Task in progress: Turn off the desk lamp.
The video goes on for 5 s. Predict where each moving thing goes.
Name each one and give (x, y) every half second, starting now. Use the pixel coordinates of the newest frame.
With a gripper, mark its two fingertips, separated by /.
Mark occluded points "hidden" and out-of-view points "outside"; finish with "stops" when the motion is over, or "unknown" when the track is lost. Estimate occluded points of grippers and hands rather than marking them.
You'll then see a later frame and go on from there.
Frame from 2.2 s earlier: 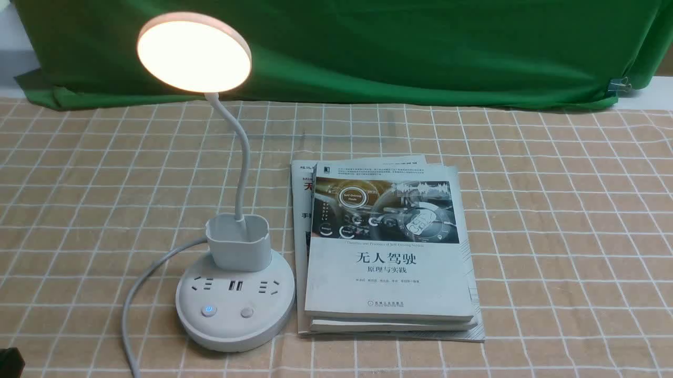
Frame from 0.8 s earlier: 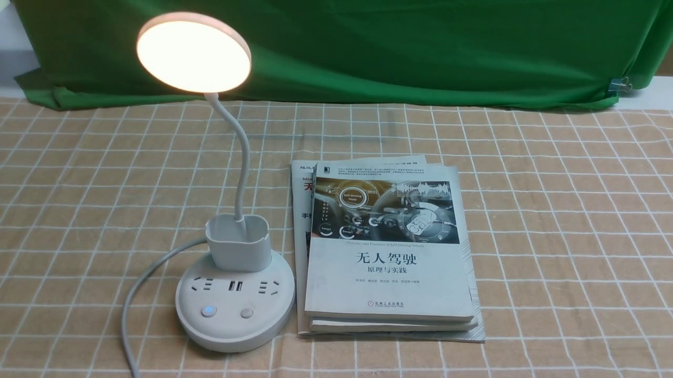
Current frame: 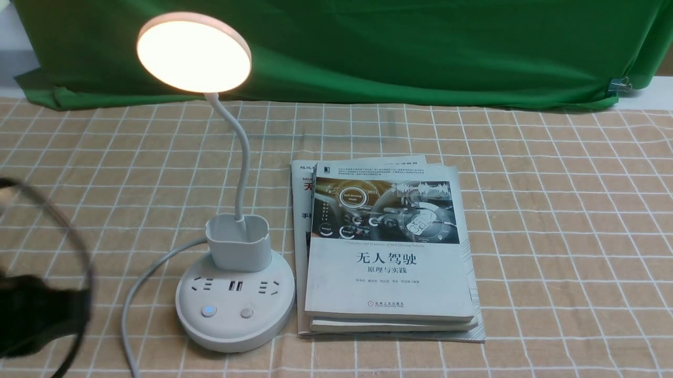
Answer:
robot's left gripper: (59, 319)/(60, 319) (238, 343)/(238, 344) (240, 325)/(240, 325) (249, 319)/(249, 319) (250, 328)/(250, 328) (250, 327)/(250, 328) (257, 317)/(257, 318) (256, 330)/(257, 331) (250, 303)/(250, 304) (251, 320)/(251, 320) (254, 323)/(254, 324)

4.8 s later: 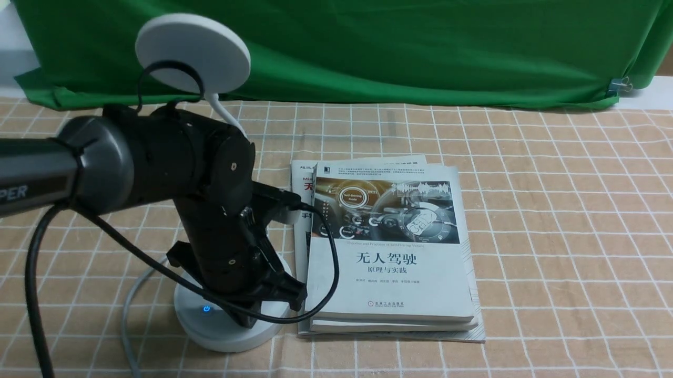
robot's left gripper: (253, 328)/(253, 329) (254, 300)/(254, 300) (253, 323)/(253, 323) (251, 316)/(252, 316) (238, 306)/(238, 307) (184, 316)/(184, 317) (119, 339)/(120, 339) (122, 347)/(123, 348) (27, 344)/(28, 344) (16, 362)/(16, 362) (17, 366)/(18, 366)

